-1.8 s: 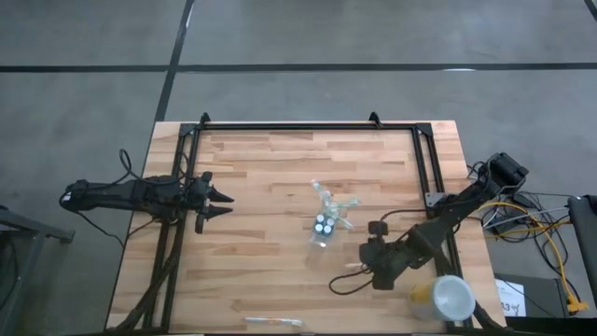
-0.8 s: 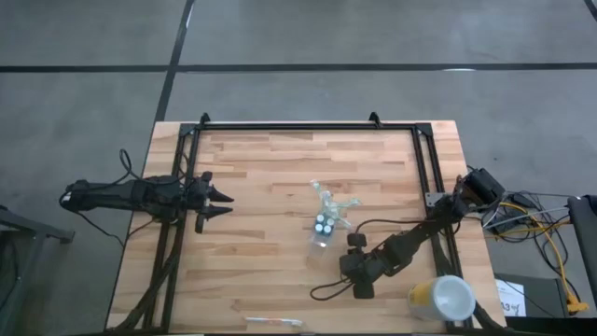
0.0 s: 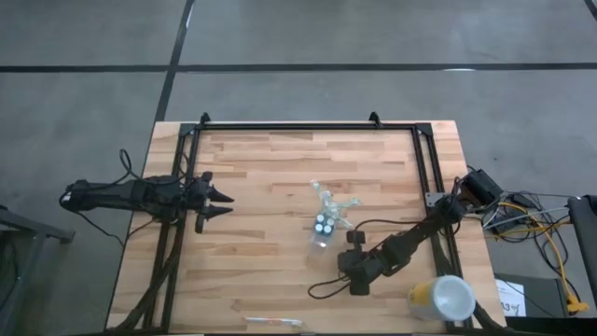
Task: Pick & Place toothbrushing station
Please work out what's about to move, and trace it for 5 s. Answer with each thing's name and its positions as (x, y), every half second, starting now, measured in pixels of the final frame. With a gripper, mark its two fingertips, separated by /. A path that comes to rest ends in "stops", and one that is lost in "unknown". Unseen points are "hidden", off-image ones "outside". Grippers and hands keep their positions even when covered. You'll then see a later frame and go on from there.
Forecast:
wrapped orange toothbrush: hidden hidden (335, 249) (328, 245) (314, 233) (311, 236) (312, 240) (312, 245) (312, 249) stops
robot's right gripper: (340, 265)/(340, 264) (332, 244)/(332, 244) (324, 240)/(324, 240) (319, 228)/(319, 228) (307, 220)/(307, 220) (304, 222)/(304, 222) (306, 228)/(306, 228) (309, 231)/(310, 229) (308, 235)/(311, 229) (308, 235)/(312, 226) (312, 228)/(317, 217)

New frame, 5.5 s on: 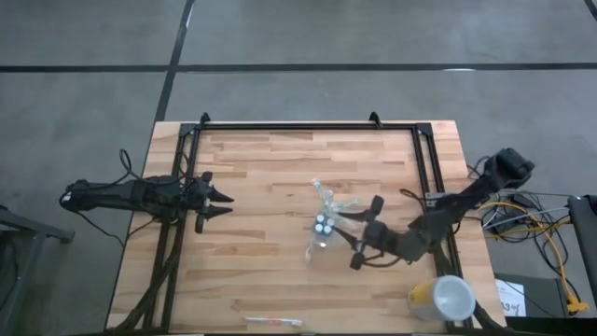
robot's right gripper: (331, 226)/(336, 214) (368, 213)/(372, 201) (375, 207)/(378, 196) (385, 208)/(386, 196) (394, 211)/(393, 199) (393, 219)/(390, 201) (389, 222)/(387, 201) (386, 226)/(384, 206) stops

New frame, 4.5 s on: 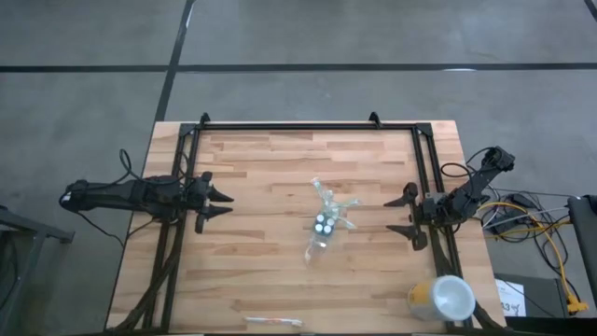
robot's left gripper: (234, 202)/(233, 211) (234, 202)/(233, 211) (234, 201)/(234, 210) (237, 195)/(236, 205) (251, 213)/(247, 223) (249, 223)/(246, 232) (250, 243)/(248, 253) (256, 259)/(256, 269) (244, 286)/(242, 297) (244, 308)/(240, 319) (244, 320)/(240, 330)

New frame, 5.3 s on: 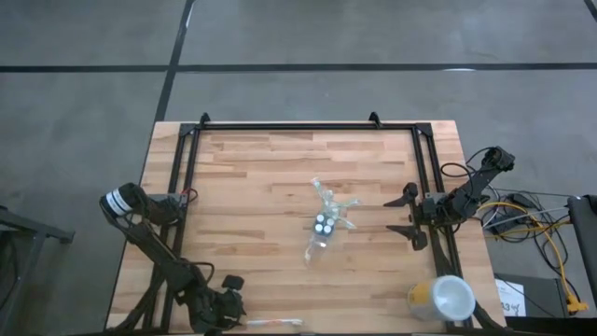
wrapped orange toothbrush: (273, 322) (273, 321) (276, 297) (272, 278) (267, 260) (265, 249) (265, 248) (265, 248) (265, 248) (265, 248) (267, 243)
robot's left gripper: (244, 319)/(240, 329) (245, 319)/(245, 320) (250, 297)/(250, 297) (248, 267)/(248, 267) (240, 254)/(240, 254) (240, 256)/(241, 258) (248, 261)/(250, 269) (280, 232)/(283, 243) (289, 234)/(291, 244) (289, 238)/(290, 249) (288, 239)/(289, 248)

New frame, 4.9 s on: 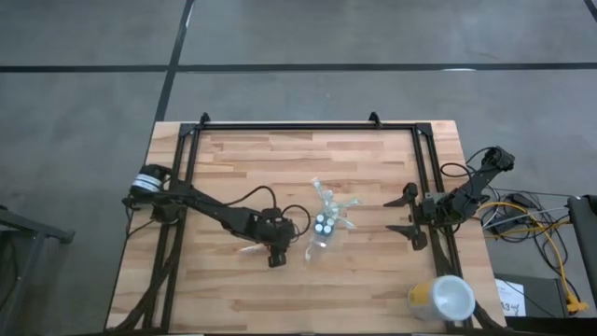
wrapped orange toothbrush: (266, 245) (271, 238) (275, 232) (282, 229) (296, 237) (302, 239) (307, 239) (312, 240) (318, 241) stops
robot's left gripper: (288, 237)/(289, 247) (288, 242)/(288, 243) (291, 236)/(291, 236) (300, 223)/(300, 223) (299, 233)/(299, 233) (303, 235)/(303, 235) (308, 232)/(308, 232) (316, 233)/(316, 233) (324, 239)/(324, 239) (328, 243)/(328, 243) (325, 245)/(325, 245)

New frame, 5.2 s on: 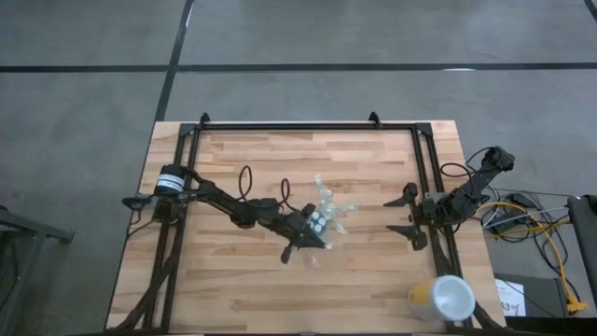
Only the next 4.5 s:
robot's left gripper: (324, 245)/(324, 246) (324, 241)/(320, 249) (321, 233)/(317, 242) (300, 219)/(295, 230) (262, 211)/(257, 224) (243, 206)/(238, 218) (235, 205)/(231, 217) (237, 209)/(233, 220) stops

